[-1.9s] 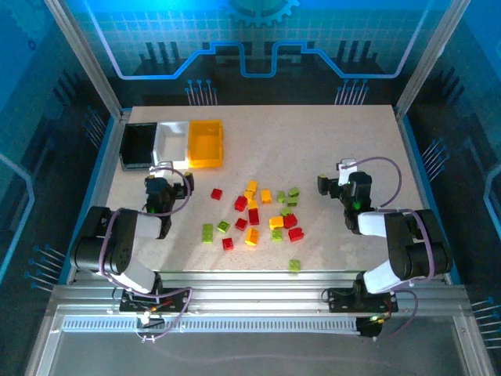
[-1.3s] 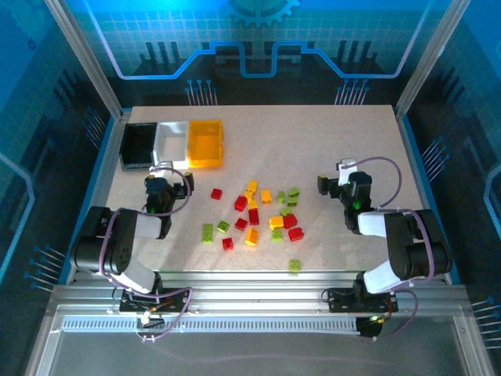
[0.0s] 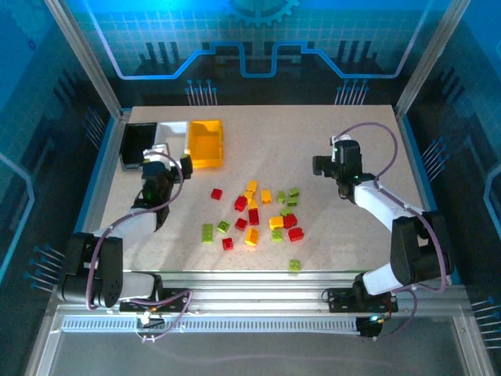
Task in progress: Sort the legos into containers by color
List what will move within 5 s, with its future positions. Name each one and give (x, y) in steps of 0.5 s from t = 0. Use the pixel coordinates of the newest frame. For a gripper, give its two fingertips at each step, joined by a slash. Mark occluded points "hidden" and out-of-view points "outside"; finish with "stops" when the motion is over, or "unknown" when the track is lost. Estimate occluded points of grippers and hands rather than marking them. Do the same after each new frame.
black bin: (139, 146) (139, 146) (139, 146) (139, 146) (144, 147) (158, 150) (195, 153) (205, 162) (212, 164) stops
white bin: (171, 145) (171, 145) (171, 145) (171, 145) (177, 146) (193, 148) (229, 153) (240, 160) (247, 163) stops
yellow bin: (205, 143) (205, 143) (205, 143) (205, 143) (211, 144) (227, 146) (263, 154) (274, 158) (282, 162) (286, 163) (286, 163)
robot's left gripper: (155, 159)/(183, 156) (145, 155)/(165, 137) (175, 141)/(194, 132) (179, 141)/(195, 137) (185, 142)/(194, 141) (207, 145)/(212, 144) (248, 149)/(253, 149) (251, 157)/(256, 156) (260, 160)/(266, 159) (262, 161)/(271, 161) (258, 158)/(284, 156)
robot's right gripper: (320, 160)/(348, 159) (373, 157)/(395, 177) (335, 157)/(360, 168) (330, 162)/(356, 171) (331, 162)/(357, 171) (333, 161)/(359, 172) (334, 160)/(360, 171) (335, 164)/(360, 175) (335, 167)/(361, 179) (334, 168)/(359, 179) (317, 174)/(341, 181)

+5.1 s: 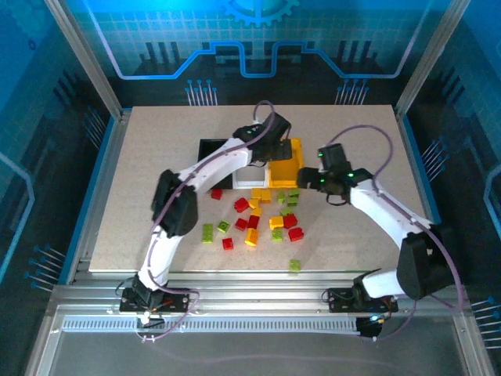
green lego brick: (294, 192) hidden hidden hidden hidden hidden hidden hidden (279, 166) stops
robot's left gripper: (255, 154)/(282, 151) (236, 175)/(263, 171) (231, 178)/(258, 173) (227, 179)/(254, 174) (224, 179)/(251, 173) (218, 180)/(245, 173) (203, 191)/(228, 181) (201, 195)/(225, 185) (226, 200)/(252, 200) (230, 199)/(249, 202) (234, 198)/(252, 201)
robot's right gripper: (303, 179)/(327, 182) (289, 196)/(309, 197) (288, 192)/(304, 192) (293, 192)/(304, 193) (294, 190)/(304, 190) (299, 191)/(307, 191) (283, 157)/(292, 156) (274, 160)/(290, 160) (282, 164)/(300, 165) (284, 168)/(302, 169) (286, 171)/(303, 171)

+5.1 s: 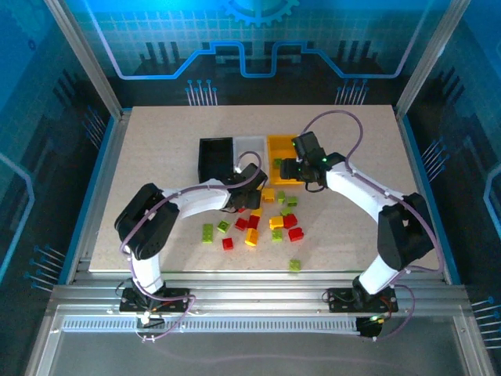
red lego brick: (241, 205) (241, 205) hidden hidden hidden hidden hidden (221, 166) stops
robot's left gripper: (234, 197)/(252, 200) (233, 195)/(257, 199) (233, 198)/(251, 202) (234, 203)/(248, 206) (235, 200)/(246, 201) (204, 160)/(214, 156) (201, 160)/(226, 151) (199, 174)/(225, 164) (194, 185)/(220, 176) stops
robot's right gripper: (286, 170)/(304, 171) (287, 170)/(305, 171) (287, 170)/(305, 171) (288, 170)/(305, 171) (288, 170)/(305, 171) (288, 173)/(306, 174) (278, 184)/(298, 182) (243, 241)/(261, 228) (241, 242)/(260, 235) (250, 241)/(261, 236) (253, 228)/(263, 224)

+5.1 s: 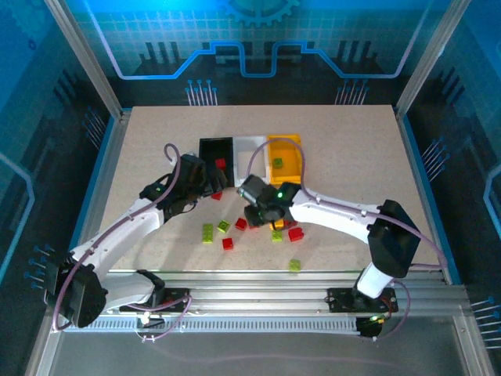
green lego brick: hidden (292, 201) (292, 201) (292, 201) hidden hidden hidden (282, 170) stops
robot's left gripper: (192, 188)/(218, 178) (193, 192)/(219, 183) (195, 194)/(221, 185) (198, 200)/(223, 191) (199, 201)/(224, 192) (199, 201)/(224, 193) (198, 202)/(223, 194) (207, 202)/(233, 198) (247, 200)/(265, 204) (247, 208)/(260, 212) (249, 210)/(258, 213)
robot's right gripper: (253, 217)/(263, 213) (246, 166)/(256, 164) (244, 167)/(262, 164) (286, 196)/(304, 195) (287, 201)/(300, 200) (290, 198)/(298, 198) (281, 160)/(290, 160) (280, 162)/(298, 163) (294, 179)/(312, 180) (301, 176)/(319, 178) (302, 174)/(320, 177)

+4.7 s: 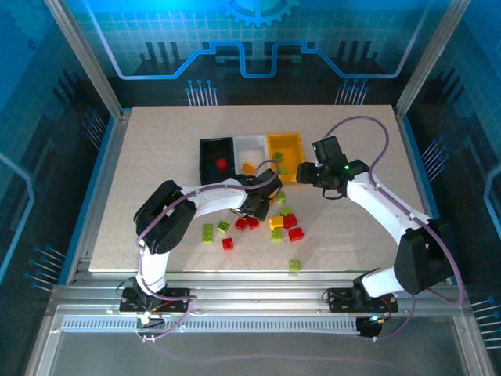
robot's left gripper: (248, 209)/(259, 214) (246, 209)/(254, 212) (237, 162)/(245, 161) (242, 159)/(258, 156) (237, 170)/(264, 167) (215, 194)/(242, 191) (213, 196)/(240, 192) (213, 196)/(240, 192) (213, 198)/(240, 194) (212, 199)/(239, 195) (208, 204)/(235, 200)
robot's right gripper: (302, 175)/(320, 177) (302, 174)/(320, 177) (300, 176)/(318, 179) (300, 185)/(318, 187) (268, 213)/(284, 209) (275, 199)/(287, 198) (278, 194)/(288, 194) (284, 198)/(294, 198) (283, 197)/(290, 196) (288, 179)/(294, 179) (281, 156)/(287, 156)

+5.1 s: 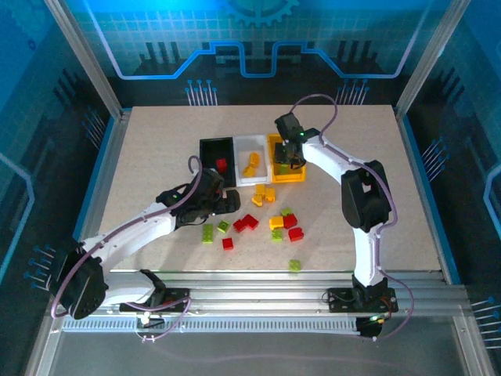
black bin: (218, 163) (218, 163) (218, 161) (218, 159) (217, 182) (214, 175) stops
white bin: (252, 160) (252, 160) (252, 159) (253, 160) (253, 180) (250, 173) stops
yellow bin: (287, 157) (287, 157) (287, 158) (288, 160) (289, 177) (285, 171) stops
green lego brick: (278, 157) (278, 157) (279, 157) (280, 159) (280, 174) (277, 168) stops
green lego brick: (283, 171) (283, 171) (283, 171) (283, 173) (285, 191) (281, 185) stops
green lego brick: hidden (289, 154) (289, 154) (290, 156) (291, 171) (287, 165) stops
red lego brick: (222, 165) (222, 165) (222, 164) (223, 162) (221, 182) (218, 176) (219, 175) hidden (219, 175) hidden (219, 175)
red lego brick: hidden hidden hidden hidden (215, 216) (215, 217) (215, 217) (215, 217) hidden hidden (210, 185)
yellow lego brick: (249, 171) (249, 171) (249, 170) (250, 171) (250, 190) (247, 184) stops
yellow lego brick: (254, 160) (254, 160) (254, 159) (256, 160) (254, 178) (252, 172) stops
yellow lego brick: (260, 190) (260, 190) (260, 190) (260, 191) (265, 212) stops
yellow lego brick: (257, 201) (257, 201) (257, 201) (257, 201) (255, 212) stops
yellow lego brick: (270, 195) (270, 195) (270, 195) (270, 196) (274, 212) stops
robot's left gripper: (206, 204)/(234, 200) (206, 205)/(233, 201) (206, 205)/(233, 201) (206, 204)/(233, 200) (205, 203)/(232, 199) (205, 204)/(232, 200) (206, 204)/(232, 200) (207, 210)/(228, 209) (207, 216)/(220, 216) (211, 207)/(220, 206) (205, 172)/(222, 169)
robot's right gripper: (280, 158)/(290, 158) (291, 151)/(308, 153) (299, 153)/(308, 154) (302, 160)/(304, 160) (303, 176)/(305, 176) (300, 169)/(302, 168) (294, 168)/(309, 167) (294, 160)/(311, 161) (297, 163)/(314, 164) (298, 163)/(315, 164) (302, 167)/(319, 168)

